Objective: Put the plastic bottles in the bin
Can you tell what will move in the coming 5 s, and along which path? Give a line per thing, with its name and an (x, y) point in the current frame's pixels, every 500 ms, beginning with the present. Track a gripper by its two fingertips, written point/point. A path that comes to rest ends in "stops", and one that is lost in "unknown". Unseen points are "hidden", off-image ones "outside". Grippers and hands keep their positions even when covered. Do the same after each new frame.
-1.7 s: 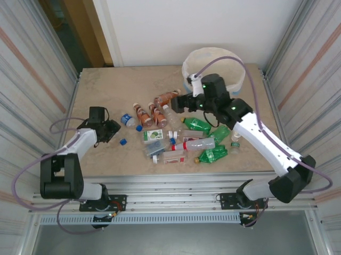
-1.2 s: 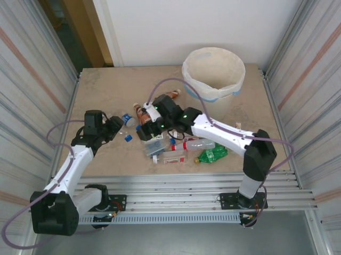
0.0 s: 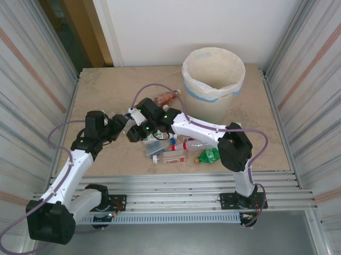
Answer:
clear water bottle with blue label: (123, 123) (127, 118) (146, 91) (190, 57) (209, 54) (208, 62) hidden hidden hidden hidden hidden
robot's left gripper: (121, 128)/(126, 120) (116, 124)/(127, 113) (106, 119)/(118, 113) (107, 121)/(120, 115) (107, 122)/(121, 115) (108, 122)/(121, 115) (109, 123)/(122, 116) (110, 124)/(123, 117) stops
robot's right gripper: (128, 138)/(132, 135) (133, 131)/(137, 129) (151, 107)/(155, 104) (197, 70)/(203, 70) (209, 72)/(215, 72) (209, 77)/(215, 77) (208, 74)/(218, 74) (225, 72)/(240, 72) (240, 109)/(259, 115) (232, 124)/(247, 131) (233, 129)/(246, 135)

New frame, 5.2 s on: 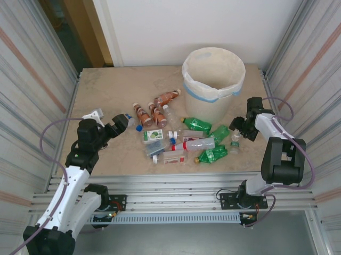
clear bottle with green band: (236, 138) (237, 138) (241, 138) (251, 118) (246, 80) (233, 66) (225, 71) (220, 75) hidden hidden hidden
robot's left gripper: (112, 125)/(125, 117) (112, 125)/(125, 117) (112, 125)/(126, 117) (112, 125)/(125, 117) (112, 125)/(125, 117) (110, 126)/(124, 118) (110, 126)/(123, 119) (110, 127)/(124, 119) (110, 127)/(123, 119) (109, 129)/(122, 120) (108, 131)/(122, 119)
robot's right gripper: (233, 129)/(246, 136) (234, 131)/(245, 138) (235, 132)/(243, 137) (251, 110)/(261, 116) (249, 68)/(260, 72) (221, 46)/(231, 47) (214, 61)/(224, 61) (213, 71)/(223, 70) (211, 74)/(224, 72) (211, 66)/(228, 64) (221, 65)/(243, 64)

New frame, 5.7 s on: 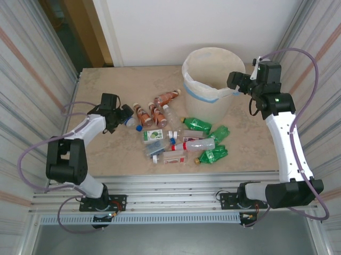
Pepsi bottle: (128, 121) (127, 122) (126, 124) (123, 126) (119, 125) (119, 124) (121, 122) (122, 121) (131, 117) (141, 101) (192, 56)
robot's left gripper: (117, 125)/(130, 113) (120, 125)/(133, 114) (121, 127)/(131, 118) (121, 130)/(128, 123) (117, 128)/(123, 121) (117, 120)/(122, 114) (120, 120)/(124, 114) (120, 121)/(125, 115) (121, 125)/(130, 112) (113, 120)/(123, 110) (113, 121)/(125, 112)
robot's right gripper: (234, 77)/(255, 82) (232, 80)/(253, 85) (231, 80)/(251, 85) (228, 81)/(247, 86) (193, 90)/(212, 88) (146, 124)/(159, 118) (127, 139)/(136, 134) (126, 138)/(130, 136) (132, 134)/(136, 132) (144, 119)/(149, 117) (189, 77)/(196, 76)

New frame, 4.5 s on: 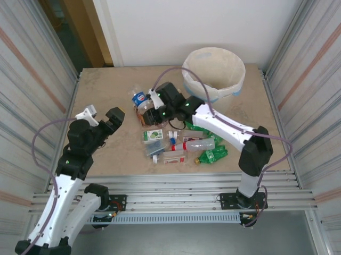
Pepsi bottle: (141, 101) (192, 56) (218, 53) (217, 57) (214, 61) (210, 68) (206, 84) hidden hidden hidden hidden
robot's left gripper: (113, 120)/(123, 110) (113, 121)/(125, 112) (114, 121)/(126, 112) (115, 121)/(128, 112) (115, 122)/(128, 113) (115, 122)/(127, 113) (114, 122)/(127, 112) (116, 124)/(130, 115) (126, 117)/(141, 108) (134, 116)/(148, 109) (136, 122)/(149, 117)
robot's right gripper: (145, 119)/(150, 117) (190, 77)/(196, 76) (216, 71)/(222, 72) (215, 74)/(220, 74) (211, 79)/(217, 79) (211, 80)/(220, 79) (210, 76)/(222, 74) (216, 64)/(235, 62) (231, 80)/(254, 82) (236, 90)/(258, 94) (234, 89)/(256, 94)

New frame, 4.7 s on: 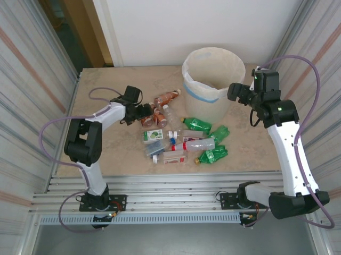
brown coffee bottle: (143, 116) (138, 116) (133, 115) (127, 115) (139, 110) (150, 104) (154, 105) (160, 95) (179, 75) (217, 58) (224, 72)
robot's left gripper: (135, 120)/(149, 113) (134, 122)/(147, 118) (134, 122)/(143, 119) (127, 120)/(136, 117) (130, 113)/(139, 112) (148, 110)/(157, 113) (153, 111)/(161, 115) (149, 108)/(165, 115) (135, 103)/(153, 108) (130, 108)/(150, 109) (133, 106)/(152, 107)
robot's right gripper: (235, 89)/(257, 94) (233, 90)/(255, 94) (230, 89)/(251, 94) (223, 89)/(244, 92) (197, 90)/(216, 89) (161, 90)/(175, 89) (151, 94)/(157, 93) (151, 90)/(157, 89) (178, 57)/(185, 56) (221, 38)/(228, 39) (223, 61)/(230, 60)

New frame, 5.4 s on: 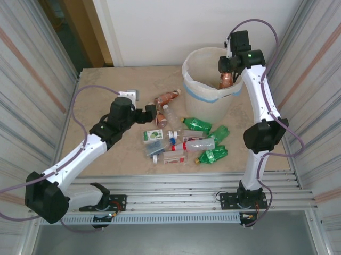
brown coffee bottle: (226, 76) (217, 88) (218, 89) (218, 90) (218, 90) (218, 90) (218, 90) (218, 90) (218, 90) hidden hidden
brown coffee bottle: (167, 98) (167, 98) (167, 98) (167, 98) (166, 98) (166, 97) (164, 96) (161, 93) (154, 81) (155, 89) (157, 98)
robot's left gripper: (135, 107)/(153, 107) (135, 102)/(154, 101) (144, 87)/(161, 88) (152, 90)/(166, 94) (158, 91)/(171, 96) (158, 94)/(169, 98) (157, 98)/(167, 102) (156, 97)/(164, 100) (148, 85)/(157, 87) (149, 96)/(159, 99) (155, 102)/(165, 107)
robot's right gripper: (223, 66)/(231, 66) (221, 67)/(235, 66) (226, 67)/(248, 66) (240, 83)/(264, 88) (247, 84)/(271, 92) (247, 87)/(271, 94) (248, 87)/(272, 94) (245, 87)/(269, 94) (234, 86)/(257, 92) (201, 85)/(219, 88) (162, 90)/(174, 90)

